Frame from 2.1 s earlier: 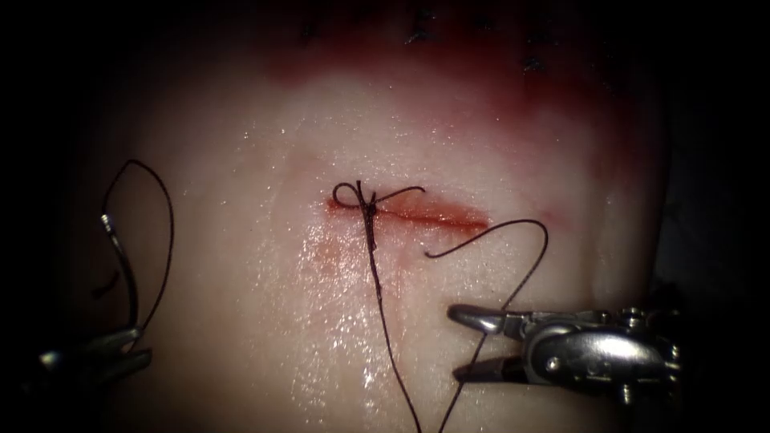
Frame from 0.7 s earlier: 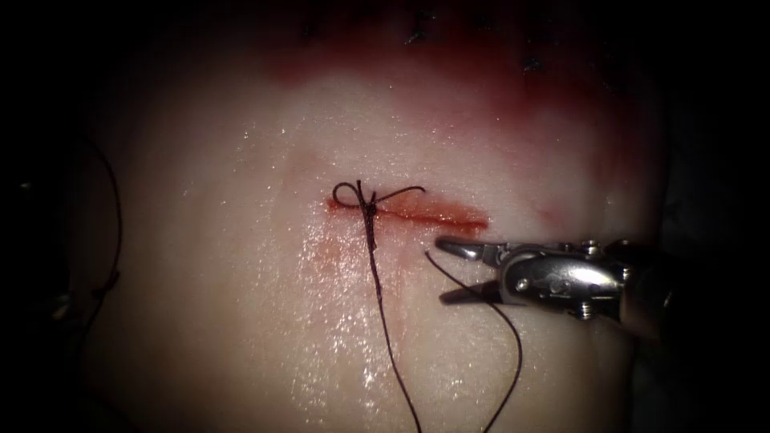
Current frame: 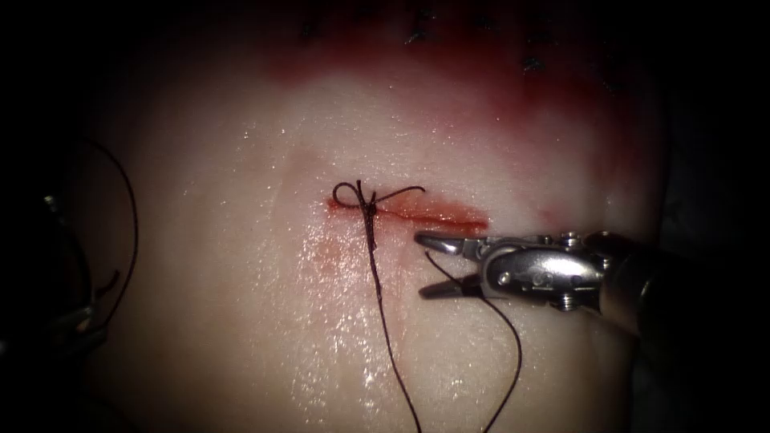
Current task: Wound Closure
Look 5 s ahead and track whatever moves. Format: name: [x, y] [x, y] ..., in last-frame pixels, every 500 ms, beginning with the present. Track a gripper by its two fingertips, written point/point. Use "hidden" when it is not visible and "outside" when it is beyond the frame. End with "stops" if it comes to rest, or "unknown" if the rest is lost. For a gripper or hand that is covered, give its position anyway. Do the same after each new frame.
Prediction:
curved suture needle: [76, 249] [82, 250] [96, 254] stops
black suture thread: [339, 284] [337, 284] [330, 248] [288, 248] [277, 261] [276, 261] [312, 289] [314, 289] [306, 285] [302, 284] [299, 282]
left gripper: [93, 310]/[105, 334] [99, 312]/[112, 334] [114, 315]/[128, 337] [119, 316]/[135, 338] [123, 316]/[137, 338] [124, 314]/[137, 336] [125, 312]/[139, 334] [123, 311]/[136, 333] stops
right gripper: [415, 237]/[420, 292] [427, 318]/[427, 326] outside outside outside outside [457, 292]/[462, 352] [515, 296]/[517, 367] [527, 314]/[532, 386] [480, 289]/[490, 349] [434, 265]/[448, 312]

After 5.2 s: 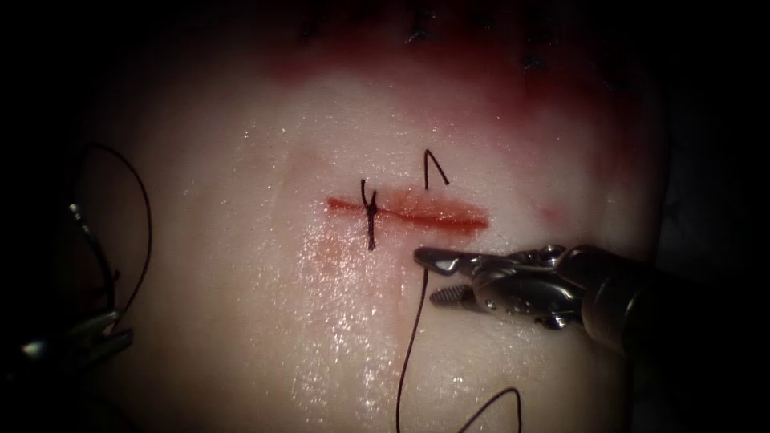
curved suture needle: [101, 256] [102, 257] [102, 258] [102, 259] [107, 259] [106, 259] [104, 260] [105, 260] [102, 261] [108, 263] [131, 229]
black suture thread: [297, 281] [288, 281] [278, 281] [263, 276] [256, 271] [254, 271] [253, 271] [254, 271] [252, 271] [255, 271] [260, 267]
left gripper: [118, 315]/[132, 337] [118, 315]/[133, 336] [119, 315]/[133, 336] [118, 317]/[133, 337] [124, 316]/[138, 337] [124, 316]/[138, 337] [121, 316]/[135, 338] [122, 316]/[137, 337] [117, 316]/[132, 338] [124, 319]/[139, 341] [153, 283]/[166, 305]
right gripper: [415, 255]/[431, 297] [409, 294]/[418, 322] [402, 333]/[406, 347] [439, 299]/[438, 338] [469, 201]/[460, 262] [452, 173]/[445, 209] [435, 178]/[433, 200] [439, 153]/[431, 205] [440, 161]/[435, 188] [433, 145]/[432, 154] [433, 119]/[430, 140]

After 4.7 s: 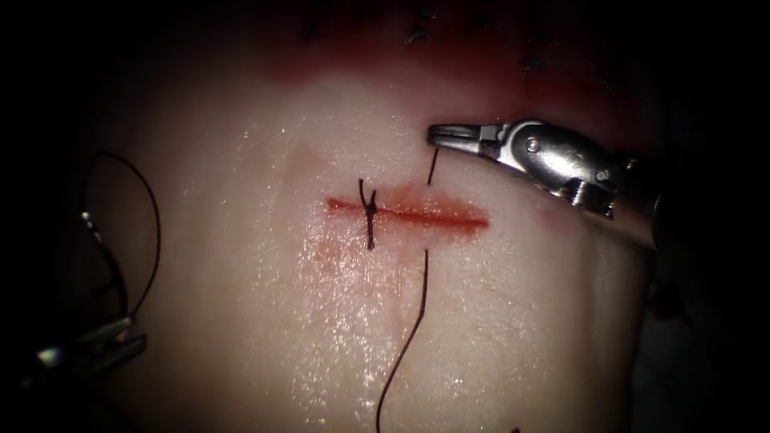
curved suture needle: [113, 265] [143, 206] [173, 147] [196, 125] [213, 127] [227, 132] [230, 150] stops
black suture thread: [259, 271] [260, 265] [262, 259] [263, 255] [265, 253] [267, 250] [265, 245] stops
left gripper: [131, 321]/[146, 343] [168, 258]/[180, 280] [204, 194]/[214, 217] [225, 161]/[237, 190] [234, 149]/[252, 188] [243, 157]/[264, 206] [246, 243]/[263, 304] [347, 340]/[363, 396] [390, 386]/[404, 431] [392, 409]/[404, 431] [408, 422]/[408, 431]
right gripper: [430, 130]/[428, 138] [436, 111]/[430, 142] [443, 93]/[432, 145] [470, 101]/[457, 164] [510, 128]/[496, 192] [540, 151]/[526, 216] [526, 160]/[513, 224] [519, 171]/[505, 235] [515, 179]/[502, 243] [511, 182]/[499, 245] [509, 182]/[496, 247]

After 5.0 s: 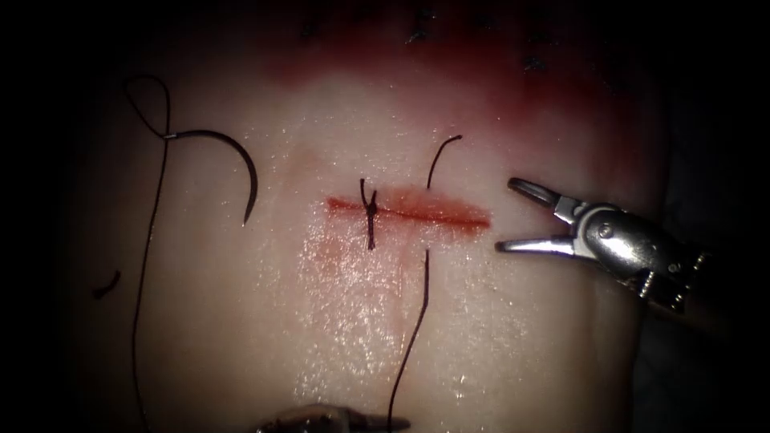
black suture thread: [265, 244] [271, 247] [277, 251] [283, 254] [283, 254] [288, 253] [304, 248] [305, 246] [306, 245] [303, 248] [290, 252]
left gripper: [408, 422]/[408, 431] [403, 388]/[404, 398] [399, 353]/[401, 363] [395, 319]/[397, 328] [395, 315]/[400, 332] [390, 301]/[409, 345] [409, 321]/[430, 366] [419, 328]/[442, 371] [437, 344]/[451, 375] [422, 360]/[424, 369] [356, 342]/[359, 351]
right gripper: [509, 182]/[496, 247] [470, 200]/[461, 263] [430, 218]/[427, 279] [391, 236]/[392, 296] [380, 246]/[383, 297] [382, 255]/[385, 264] [401, 188]/[402, 197] [404, 177]/[405, 186] [405, 176]/[406, 186] [414, 185]/[415, 195] [434, 202]/[427, 233]

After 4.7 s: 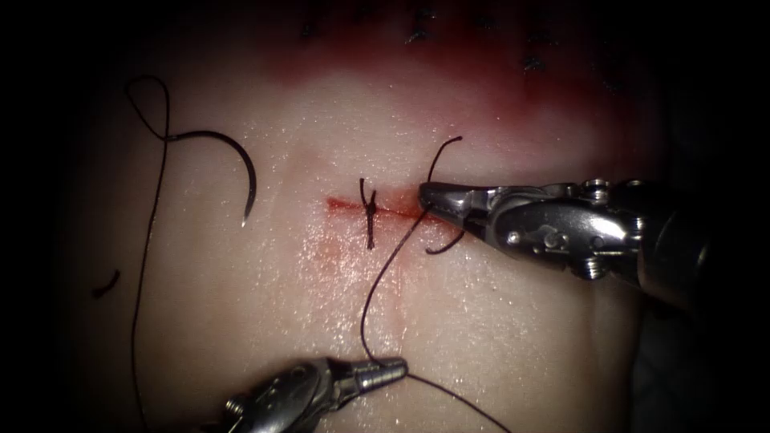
black suture thread: [301, 250] [283, 252] [273, 251] [281, 242] [291, 236] [292, 238] [294, 239] stops
left gripper: [404, 362]/[407, 370] [325, 329]/[327, 338] [285, 297]/[287, 307] [308, 254]/[311, 266] [339, 229]/[341, 240] [373, 253]/[375, 264] [407, 278]/[409, 288] [405, 274]/[406, 286] [374, 225]/[376, 237] [357, 192]/[359, 203] [372, 195]/[373, 204]
right gripper: [420, 190]/[421, 200] [443, 210]/[432, 255] [461, 218]/[449, 261] [435, 212]/[435, 222] [385, 202]/[382, 220] [378, 172]/[368, 211] [371, 142]/[354, 202] [372, 161]/[360, 227] [371, 199]/[363, 261] [359, 238]/[359, 289] [353, 237]/[361, 292]

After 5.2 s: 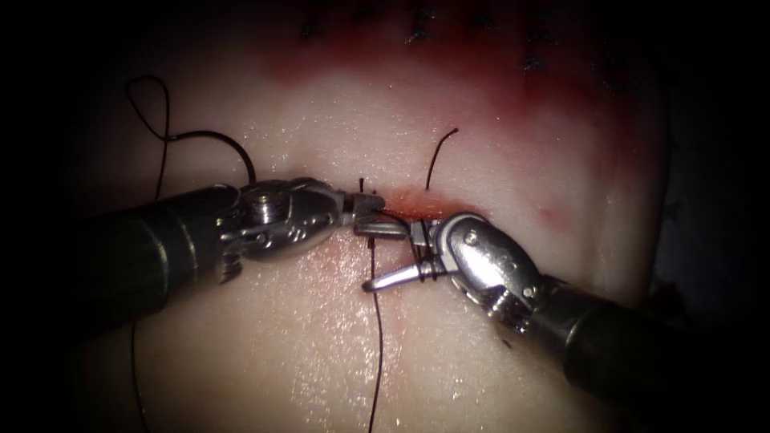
black suture thread: [294, 243] [298, 239] [302, 236] [305, 232] [307, 230] [303, 227] [301, 230] [295, 229] [291, 215] [288, 202] [282, 203]
left gripper: [384, 200]/[384, 208] [409, 223]/[409, 231] [421, 227]/[421, 235] [433, 231]/[433, 240] [439, 230]/[439, 241] [424, 234]/[424, 244] [409, 210]/[409, 221] [390, 143]/[390, 154] [377, 72]/[378, 81] [365, 0]/[366, 7] outside
right gripper: [355, 225]/[363, 286] [373, 202]/[381, 268] [400, 184]/[397, 241] [427, 165]/[412, 213] [442, 144]/[417, 185] [422, 127]/[419, 135] [419, 162]/[415, 170] [427, 201]/[422, 209] [426, 222]/[420, 230] [425, 243]/[419, 251] [416, 256]/[410, 265]

